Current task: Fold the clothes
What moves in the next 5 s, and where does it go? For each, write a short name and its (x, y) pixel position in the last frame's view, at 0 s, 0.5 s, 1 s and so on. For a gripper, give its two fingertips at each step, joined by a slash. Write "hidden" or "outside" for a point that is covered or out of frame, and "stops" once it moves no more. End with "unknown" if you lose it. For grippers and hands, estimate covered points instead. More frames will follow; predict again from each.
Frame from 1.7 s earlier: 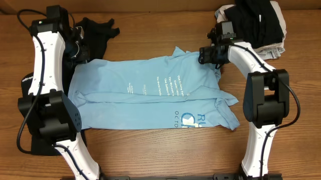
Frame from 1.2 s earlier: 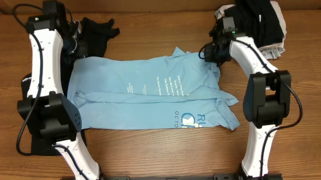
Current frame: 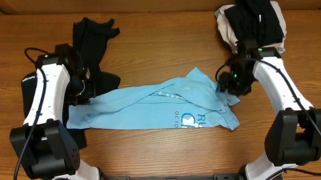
light blue printed t-shirt: (163, 105) (163, 105) (163, 105) (163, 105) (158, 100) (150, 92) (160, 102) (165, 109) stops
robot's left gripper: (89, 103)/(89, 103) (89, 98)/(89, 98) (89, 96)/(89, 96) (89, 95)/(89, 95) (81, 77)/(81, 77) (71, 60)/(71, 60) (78, 91)/(78, 91) (82, 104)/(82, 104) (76, 109)/(88, 106) (73, 107)/(90, 103) (75, 109)/(89, 106)
robot's right gripper: (216, 89)/(229, 91) (194, 65)/(210, 64) (193, 72)/(206, 70) (192, 72)/(199, 71) (202, 47)/(202, 47) (210, 49)/(210, 49) (221, 73)/(221, 73) (224, 119)/(224, 119) (221, 125)/(229, 127) (213, 115)/(233, 119) (212, 113)/(233, 117)

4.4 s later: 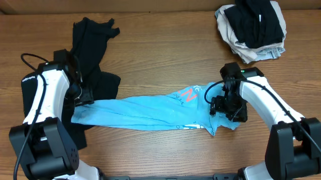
light blue printed t-shirt: (166, 110) (166, 110) (166, 110) (171, 109) (175, 109) (182, 109) (184, 109) (186, 109) (187, 109) (190, 108) (188, 105)
robot's left gripper: (74, 108)/(90, 104) (74, 110)/(90, 106) (80, 110)/(89, 108) (84, 107)/(84, 107) (117, 90)/(118, 90) (164, 95)/(167, 96) (151, 86)/(175, 94) (120, 63)/(146, 69) (99, 63)/(126, 67) (94, 64)/(121, 67) (86, 64)/(113, 66)
robot's right gripper: (213, 117)/(233, 121) (212, 113)/(233, 117) (211, 113)/(233, 117) (211, 112)/(233, 116) (217, 93)/(237, 99) (239, 85)/(257, 96) (233, 87)/(251, 97) (225, 95)/(238, 102) (221, 104)/(222, 105) (239, 97)/(239, 97) (209, 87)/(209, 87)

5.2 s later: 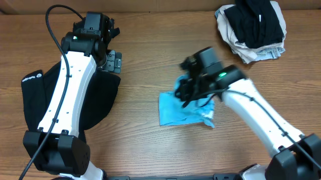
light blue printed t-shirt: (187, 104) (183, 104) (183, 104) (188, 102) (202, 91) (201, 90) (197, 90) hidden hidden hidden hidden
robot's left gripper: (86, 64)/(113, 66) (87, 63)/(114, 66) (90, 67)/(116, 69) (91, 67)/(116, 69) (91, 66)/(116, 69) (91, 65)/(117, 68) (91, 65)/(117, 68) (91, 65)/(117, 67) (91, 64)/(117, 67) (91, 61)/(117, 63) (91, 60)/(117, 62)
robot's right gripper: (175, 96)/(175, 96) (149, 120)/(162, 116) (173, 111)/(188, 107) (194, 108)/(209, 107) (194, 83)/(212, 82) (179, 95)/(199, 91) (180, 100)/(189, 96) (205, 75)/(207, 75) (273, 7)/(275, 7) (274, 0)/(276, 0) (217, 20)/(240, 18)

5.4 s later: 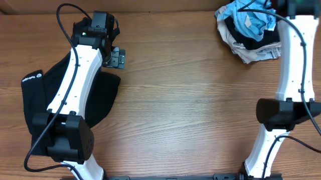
robot's right gripper: outside (240, 17)/(261, 21) (240, 17)/(262, 24) outside outside (295, 18)/outside (247, 86)/(275, 87) (236, 97)/(262, 97) (233, 101)/(258, 100) stops

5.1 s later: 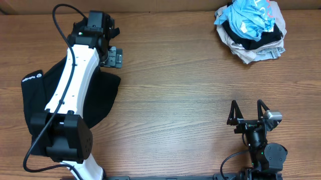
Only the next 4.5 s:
robot's left gripper: (89, 60)/(115, 62) (74, 51)/(105, 53) (62, 71)/(93, 69) (78, 99)/(106, 98) (82, 107)/(108, 105) stops

